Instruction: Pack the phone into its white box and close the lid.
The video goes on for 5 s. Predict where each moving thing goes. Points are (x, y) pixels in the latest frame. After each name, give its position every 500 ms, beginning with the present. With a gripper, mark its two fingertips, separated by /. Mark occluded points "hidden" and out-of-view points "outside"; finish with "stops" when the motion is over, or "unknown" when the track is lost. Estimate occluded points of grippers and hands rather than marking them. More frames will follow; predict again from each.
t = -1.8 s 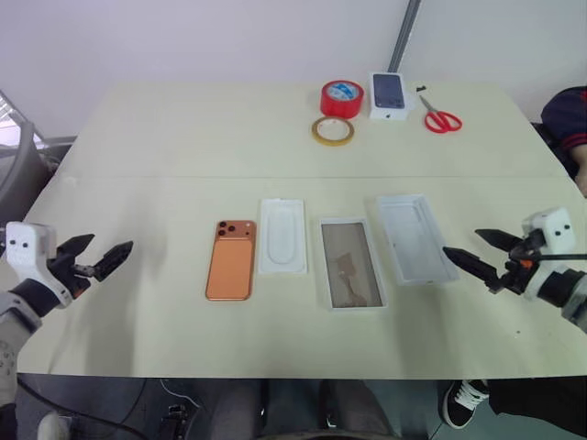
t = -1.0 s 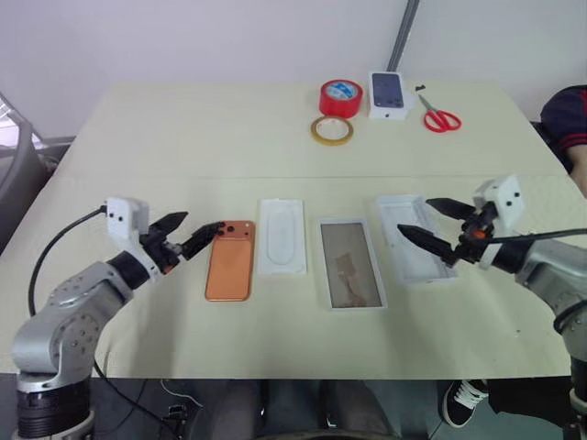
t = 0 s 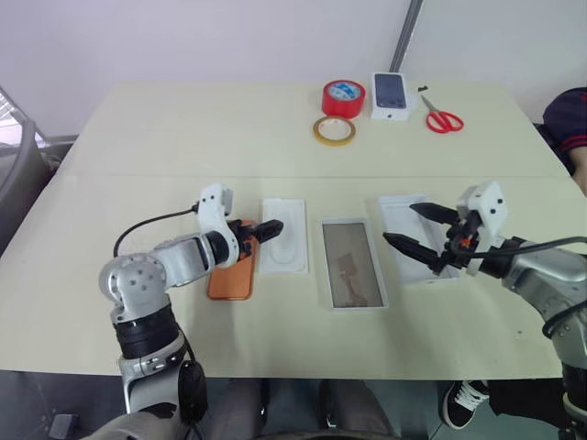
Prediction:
white moulded insert tray: (282, 236) (288, 236) (293, 234) (277, 216) (252, 194) (290, 219) (302, 239) (304, 243) stops
white box base with brown interior: (352, 264) (352, 264) (352, 264) (342, 257) (311, 243) stops
left gripper: (283, 224)/(260, 231) (282, 230)/(269, 237) (280, 233)/(275, 239) (262, 217)/(258, 222) (237, 194)/(234, 200) (273, 218)/(272, 227) (287, 218)/(275, 230) (250, 253)/(229, 237) (244, 281)/(223, 252) (237, 278)/(215, 261) (228, 269)/(202, 267)
right gripper: (382, 234)/(409, 206) (375, 250)/(397, 216) (367, 286)/(379, 255) (348, 312)/(350, 298) (319, 287)/(322, 278) (334, 274)/(340, 245) (335, 257)/(338, 237) (304, 228)/(307, 221) (304, 228)/(306, 224) (285, 243)/(286, 237) (260, 259)/(260, 251)

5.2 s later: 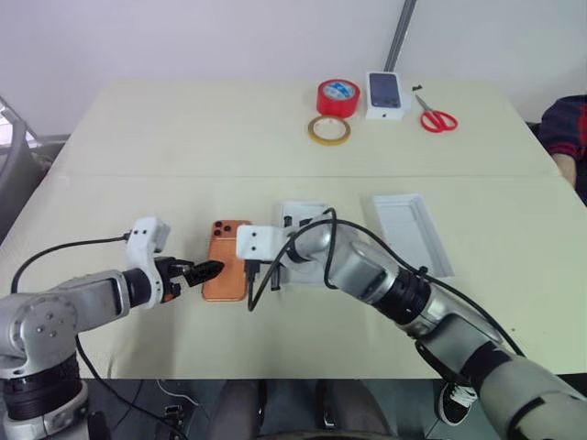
orange phone: (227, 260) (234, 257) (230, 252) (229, 256) (229, 245) (270, 218) (309, 239) (306, 244) (313, 247) (348, 260) (371, 271)
white box base with brown interior: (308, 244) (308, 244) (308, 244) (308, 244) (308, 244) (308, 244) (308, 244) (308, 244) (315, 247) (348, 261) (371, 272)
left gripper: (224, 265)/(197, 269) (241, 259)/(214, 269) (248, 263)/(227, 269) (232, 241)/(211, 255) (227, 245)/(220, 251) (267, 217)/(260, 223) (307, 234)/(297, 241) (294, 234)/(275, 241) (263, 239)/(260, 242) (315, 255)/(312, 258) (345, 269)/(342, 271)
right gripper: (249, 265)/(249, 257) (253, 262)/(253, 255) (249, 263)/(249, 256) (249, 263)/(249, 256) (250, 262)/(250, 255) (321, 214)/(323, 211) (369, 233)/(371, 230) (365, 237)/(367, 234) (347, 247)/(349, 243) (374, 270)/(376, 264) (394, 280)/(398, 272)

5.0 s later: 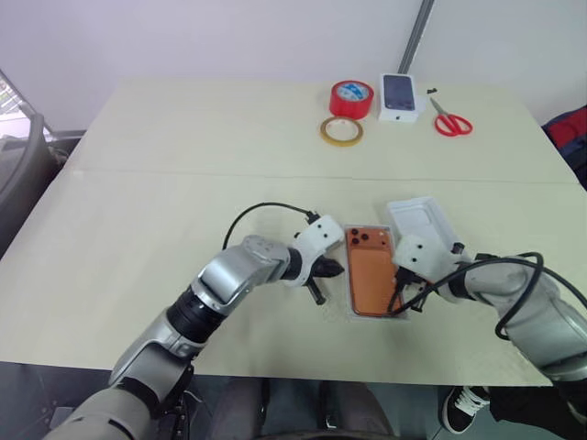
white box lid with orange phone picture: (427, 240) (423, 240) (433, 236) (397, 202) (309, 245) (356, 258) (362, 260) (369, 263) (376, 266) stops
left gripper: (345, 269)/(342, 271) (319, 249)/(316, 252) (307, 271)/(305, 274) (281, 238)/(278, 241) (280, 230)/(277, 233) (359, 250)/(356, 253) (356, 251)/(353, 254) (349, 254)/(347, 257) (342, 258)/(340, 260) (341, 259)/(340, 261) (357, 251)/(354, 253)
right gripper: (394, 280)/(398, 272) (402, 258)/(418, 240) (405, 247)/(409, 242) (380, 209)/(383, 207) (295, 235)/(299, 238) (391, 222)/(395, 226) (397, 237)/(401, 238) (397, 248)/(400, 246) (398, 259)/(400, 254) (397, 262)/(399, 256) (396, 280)/(399, 277)

